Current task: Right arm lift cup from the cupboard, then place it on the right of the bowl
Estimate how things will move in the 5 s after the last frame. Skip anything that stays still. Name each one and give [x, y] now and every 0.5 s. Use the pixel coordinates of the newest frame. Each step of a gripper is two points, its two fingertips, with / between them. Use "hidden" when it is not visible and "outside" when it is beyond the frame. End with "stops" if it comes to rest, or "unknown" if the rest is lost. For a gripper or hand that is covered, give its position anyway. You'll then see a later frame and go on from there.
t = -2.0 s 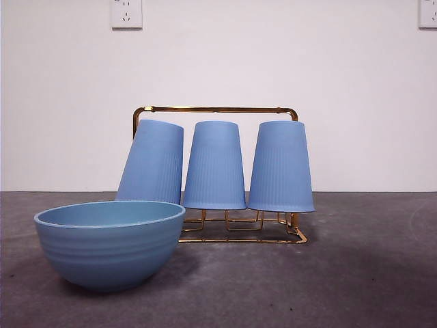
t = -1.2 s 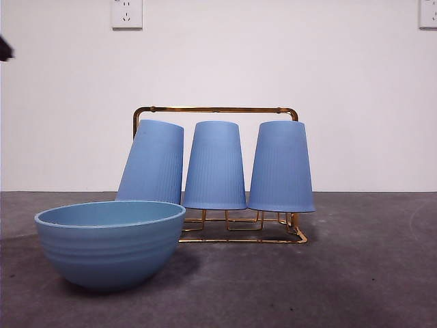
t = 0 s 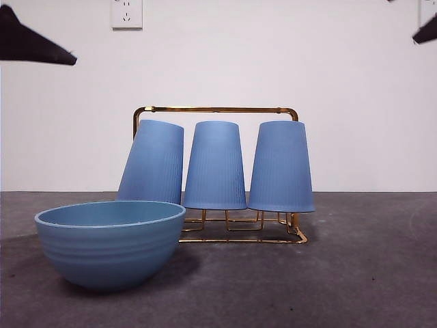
blue ribbed cup: [281, 167] [281, 167] [281, 167] [281, 167] [282, 168] [288, 160] [301, 110] [318, 60] [307, 102] [250, 126] [190, 123]
left gripper: [97, 0]/[75, 61] [99, 0]/[74, 64] [99, 0]/[74, 64] [100, 0]/[75, 63] [106, 0]/[80, 62] [107, 0]/[81, 66] [117, 7]/[84, 84] [128, 31]/[88, 109] [139, 71]/[97, 146] [161, 30]/[130, 137] [174, 32]/[143, 133]
right gripper: [389, 1]/[414, 40] [384, 0]/[416, 46] [330, 23]/[376, 59] [280, 86]/[341, 102] [256, 137]/[310, 141] [265, 135]/[307, 134] [280, 81]/[324, 82] [301, 23]/[350, 32] [305, 48]/[357, 79] [267, 66]/[307, 127] [218, 63]/[252, 134]

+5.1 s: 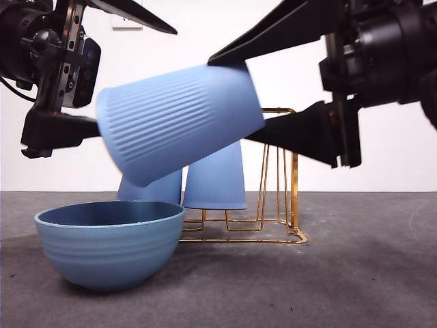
blue ribbed cup: [178, 122] [164, 115] [189, 108] [227, 149] [238, 196] [242, 215] stops
left gripper: [176, 33]/[145, 133] [169, 68]/[162, 82] [205, 63]/[197, 75] [256, 110]/[246, 118] [273, 176]/[264, 176] [305, 205]/[251, 195] [314, 114]/[238, 129] [199, 27]/[134, 56] outside outside outside
right gripper: [208, 63]/[240, 136] [201, 66]/[242, 147] [266, 40]/[307, 141] outside outside outside outside outside outside outside outside

